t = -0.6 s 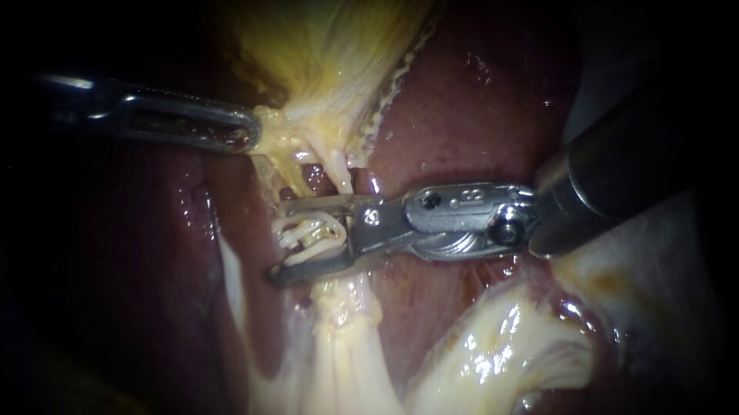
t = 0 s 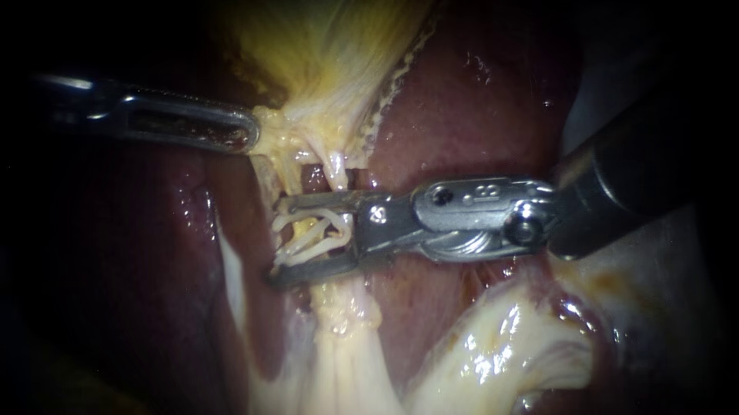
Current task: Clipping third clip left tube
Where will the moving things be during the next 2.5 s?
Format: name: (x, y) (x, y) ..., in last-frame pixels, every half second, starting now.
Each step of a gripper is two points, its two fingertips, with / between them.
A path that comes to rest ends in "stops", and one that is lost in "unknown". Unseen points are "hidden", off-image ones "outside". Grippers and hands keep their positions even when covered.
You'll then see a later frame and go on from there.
white surgical clip: (316, 235) (348, 214) (325, 211) (296, 204) (285, 187) (279, 178)
right clip applier: (277, 204)/(269, 278) (312, 184)/(297, 253) (294, 185)/(277, 244) (261, 182)/(250, 233) (244, 173)/(240, 209) (238, 171)/(236, 192)

